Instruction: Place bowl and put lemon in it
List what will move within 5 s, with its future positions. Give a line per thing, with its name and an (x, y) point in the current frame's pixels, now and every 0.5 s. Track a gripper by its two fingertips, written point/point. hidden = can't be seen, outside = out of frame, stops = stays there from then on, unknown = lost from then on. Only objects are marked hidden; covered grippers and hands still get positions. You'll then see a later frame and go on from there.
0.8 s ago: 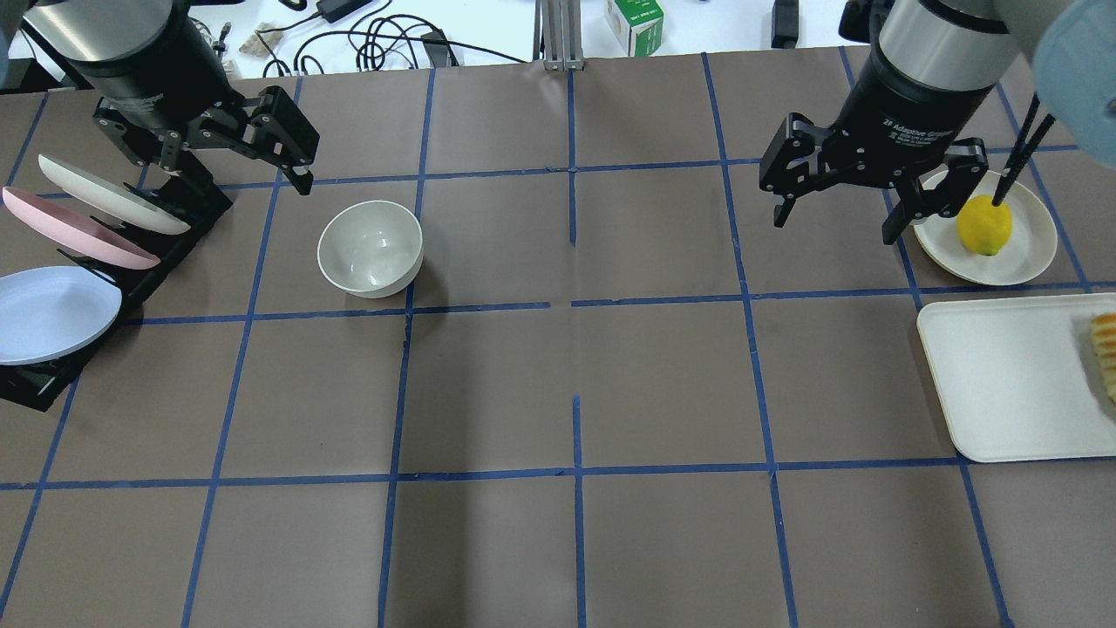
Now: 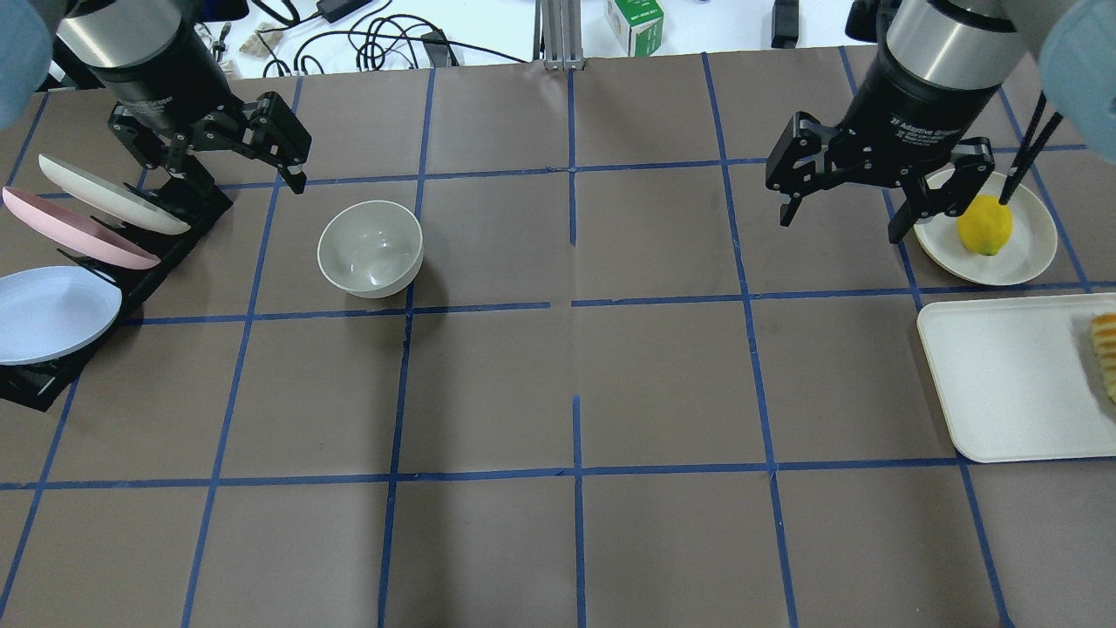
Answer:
white bowl: (370, 249) (370, 249) (370, 249) (370, 249) (379, 246) (431, 229) (544, 258) (561, 283) stops
yellow lemon: (983, 225) (983, 225) (983, 225) (983, 225) (983, 225) (984, 225) (995, 218) (998, 199) (854, 204) (708, 213) (607, 248)
robot's left gripper: (215, 190)/(299, 187) (245, 201)/(312, 195) (286, 239)/(344, 237) (311, 262)/(349, 261) (337, 258)/(337, 258) (395, 249)/(395, 249) (502, 281)/(502, 281) (519, 303)/(519, 303) (457, 266)/(490, 257) (271, 217)/(347, 211) (215, 220)/(306, 216)
robot's right gripper: (787, 221)/(887, 237) (855, 198)/(946, 213) (921, 181)/(997, 182) (952, 198)/(1021, 191) (960, 217)/(1025, 211) (957, 228)/(1016, 223) (973, 221)/(1015, 217) (983, 198)/(1030, 196) (872, 184)/(923, 187) (680, 215)/(727, 218) (580, 249)/(623, 252)

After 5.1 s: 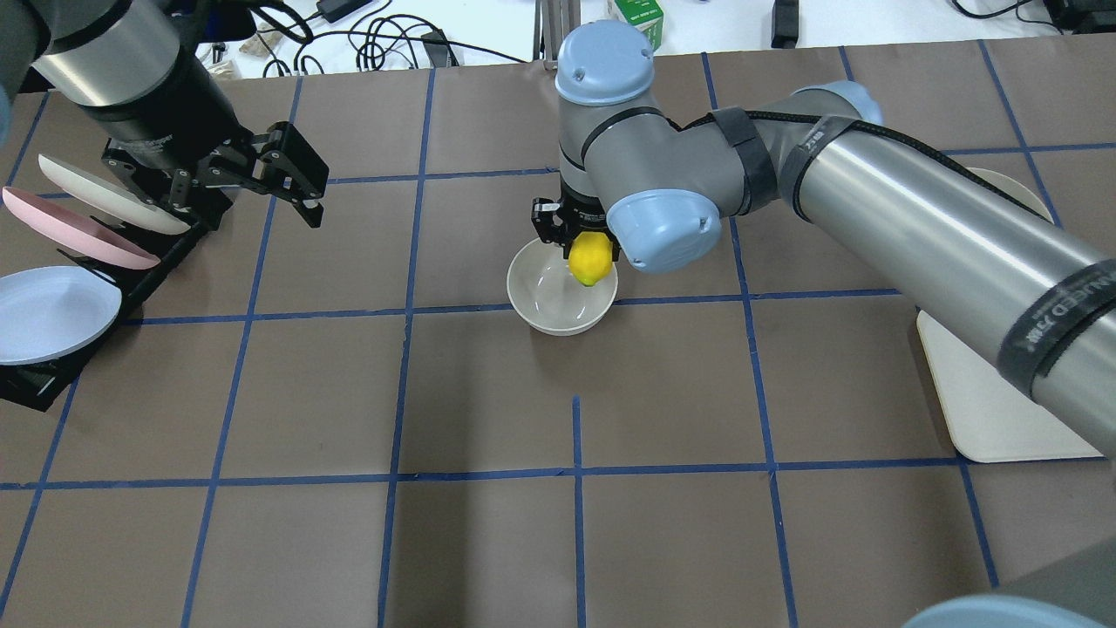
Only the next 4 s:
yellow lemon: (591, 256) (567, 266) (566, 277) (568, 285) stops
robot's right gripper: (571, 254)/(614, 257) (548, 263)/(589, 264) (547, 275)/(587, 276) (550, 287)/(589, 287) (550, 287)/(590, 288) (543, 274)/(597, 276) (594, 222)/(664, 226) (731, 200)/(816, 199) (794, 205)/(887, 204)

